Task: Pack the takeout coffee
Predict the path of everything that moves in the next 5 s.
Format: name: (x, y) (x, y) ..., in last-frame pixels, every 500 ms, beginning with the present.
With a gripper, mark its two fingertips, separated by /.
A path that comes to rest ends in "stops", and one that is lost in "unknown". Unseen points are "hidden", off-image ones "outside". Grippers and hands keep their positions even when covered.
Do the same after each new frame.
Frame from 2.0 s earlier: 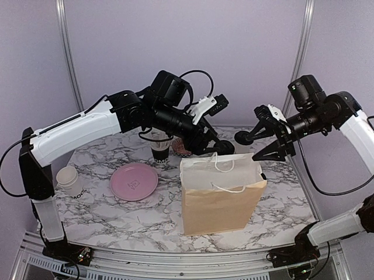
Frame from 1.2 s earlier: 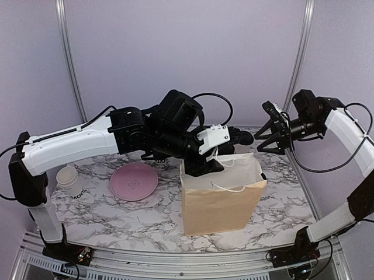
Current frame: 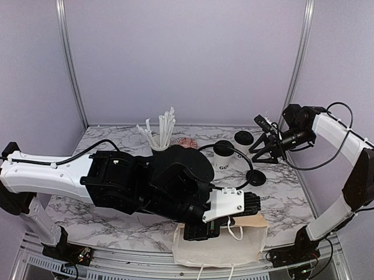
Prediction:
brown paper bag: (220, 237) (216, 204) (201, 198) (185, 192) (176, 188) stops
white coffee cup with black lid: (223, 155) (223, 155) (223, 155) (223, 155) (223, 155) (223, 156) (227, 156) (239, 168) (251, 190) (252, 198) (252, 199)
robot's left gripper: (233, 222)/(233, 222) (222, 169)/(222, 169) (195, 133)/(200, 139) (176, 133)/(188, 150) (159, 141)/(171, 158) (158, 140)/(171, 157) (157, 139)/(170, 156) (153, 135)/(167, 152) (156, 120)/(168, 140) (175, 140)/(179, 160) (187, 155)/(188, 164)
robot's right gripper: (253, 160)/(250, 152) (253, 156)/(255, 148) (246, 144)/(251, 136) (224, 152)/(232, 140) (220, 151)/(227, 142) (221, 152)/(227, 143) (224, 153)/(230, 145) (242, 166)/(247, 154) (254, 194)/(255, 179) (256, 199)/(255, 182) (256, 195)/(255, 176)

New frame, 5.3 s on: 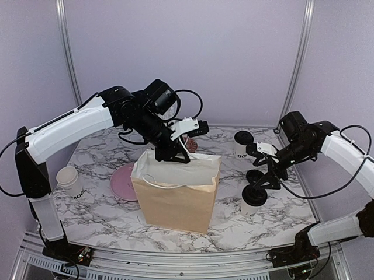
brown paper bag: (176, 191) (183, 191) (182, 188) (181, 188) (180, 187) (181, 186) (183, 181) (184, 176) (185, 178) (187, 182) (188, 185)
white coffee cup with black lid: (252, 200) (252, 200) (252, 200) (252, 200) (252, 200) (252, 199) (247, 163) (239, 129) (222, 146) (204, 162) hidden
robot's left gripper: (187, 158)/(188, 162) (184, 157)/(184, 157) (182, 155)/(182, 155) (182, 155)/(182, 155) (182, 156)/(182, 156) (182, 156)/(182, 156) (181, 147)/(181, 147) (183, 149)/(183, 149) (186, 150)/(186, 150) (190, 153)/(190, 153) (190, 145)/(196, 157)
robot's right gripper: (255, 188)/(254, 166) (251, 173)/(254, 156) (260, 189)/(260, 169) (258, 196)/(256, 174) (256, 202)/(254, 182) (255, 205)/(253, 188) (249, 164)/(248, 143) (256, 132)/(253, 105) (237, 160)/(227, 130) (214, 172)/(203, 144) (216, 183)/(205, 155)

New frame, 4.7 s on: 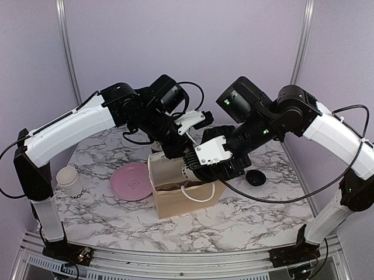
brown paper bag: (187, 183) (188, 186) (194, 198) (194, 203) (194, 204) (195, 202) (197, 198) (198, 202) (198, 202) (200, 200) (201, 200)
white coffee cup with black lid: (200, 168) hidden (213, 197) hidden (210, 199) (208, 193) (206, 190) (206, 192) (207, 192) (205, 191) (205, 195)
robot's left gripper: (190, 151)/(193, 156) (181, 139)/(187, 156) (158, 144)/(166, 157) (172, 167)/(181, 177) (177, 169)/(185, 178) (178, 172)/(186, 181) (177, 172)/(185, 181) (173, 170)/(181, 178) (175, 173)/(183, 181) (176, 176)/(184, 183) (178, 176)/(185, 184)
robot's right gripper: (213, 177)/(202, 149) (218, 191)/(206, 163) (227, 211)/(210, 186) (230, 212)/(216, 189) (222, 212)/(210, 189) (217, 202)/(208, 178) (212, 200)/(203, 177) (216, 205)/(208, 181) (217, 207)/(209, 184) (215, 201)/(208, 178) (213, 205)/(205, 183)

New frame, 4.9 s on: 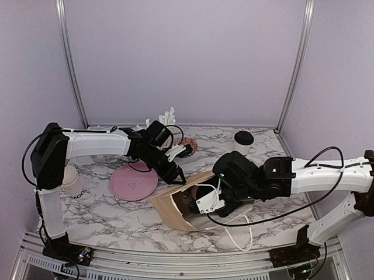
brown paper bag: (200, 200) (202, 201) (197, 203) (191, 205) (192, 201) (195, 194) (199, 190) (202, 195) (203, 193) (215, 208) (224, 226)
white coffee cup with black lid: (205, 194) (208, 201) (205, 207) (200, 209) (202, 204) (208, 197) (213, 192) hidden hidden hidden (229, 217)
robot's left gripper: (177, 176)/(185, 184) (180, 181)/(187, 188) (186, 191)/(191, 197) (184, 190)/(189, 197) (156, 163)/(164, 169) (149, 153)/(157, 161) (156, 140)/(164, 154) (176, 155)/(184, 167) (187, 160)/(188, 161) (197, 171)/(197, 171) (212, 215)/(212, 215)
robot's right gripper: (214, 205)/(205, 183) (213, 205)/(204, 183) (213, 212)/(201, 191) (211, 215)/(198, 197) (205, 216)/(194, 199) (205, 215)/(193, 197) (210, 205)/(195, 179) (211, 206)/(196, 182) (219, 177)/(201, 143) (256, 135)/(257, 106) (260, 149)/(264, 125)

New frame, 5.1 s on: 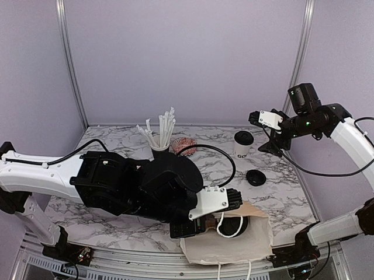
brown paper bag: (226, 231) (219, 199) (203, 186) (202, 184) (202, 184) (202, 184) (202, 184) (202, 184) (198, 180) (192, 176) (189, 174)
white coffee cup with black lid: (230, 222) (224, 204) hidden hidden hidden hidden hidden hidden hidden hidden hidden
white coffee cup with black lid: (243, 145) (243, 145) (243, 145) (243, 145) (245, 143) (255, 141) (251, 183) (243, 226) (211, 224) (189, 220) (187, 225)
robot's left gripper: (212, 218)/(212, 218) (204, 181)/(204, 181) (186, 149)/(190, 157) (180, 142)/(189, 157) (177, 137)/(188, 152) (167, 110)/(184, 128) (157, 103)/(174, 117) (151, 126)/(167, 141) (141, 124)/(156, 141) (134, 145)/(147, 165) (133, 159)/(144, 180)
robot's right gripper: (259, 149)/(264, 125) (250, 145)/(257, 127) (243, 137)/(254, 128) (238, 138)/(249, 130) (238, 139)/(247, 133) (257, 129)/(265, 120) (275, 191)/(274, 171) (255, 228)/(240, 209) (210, 237)/(197, 218) (192, 223)/(183, 204) (191, 233)/(177, 212)

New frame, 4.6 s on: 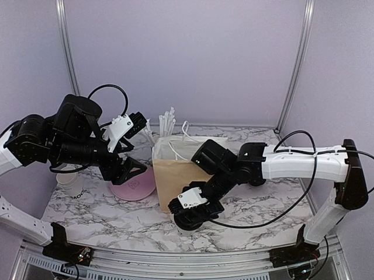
white coffee cup with black lid: (188, 221) (187, 226) (187, 226) (187, 226) (187, 226) (187, 227) (187, 228) (183, 223) (172, 210) (153, 204) (126, 162)
robot's left gripper: (133, 149)/(145, 169) (135, 165)/(146, 187) (156, 195)/(161, 223) (181, 206)/(182, 235) (187, 206)/(189, 234) (187, 209)/(189, 234) (188, 213)/(189, 234) (183, 210)/(185, 231) (161, 188)/(163, 212) (143, 185)/(145, 208) (104, 139)/(111, 161)
robot's right gripper: (191, 226)/(181, 207) (192, 234)/(177, 211) (224, 232)/(199, 204) (256, 220)/(237, 192) (255, 222)/(237, 196) (253, 222)/(236, 197) (253, 222)/(235, 197) (246, 157)/(238, 124) (200, 134)/(200, 116) (193, 142)/(194, 128) (195, 139)/(195, 138)

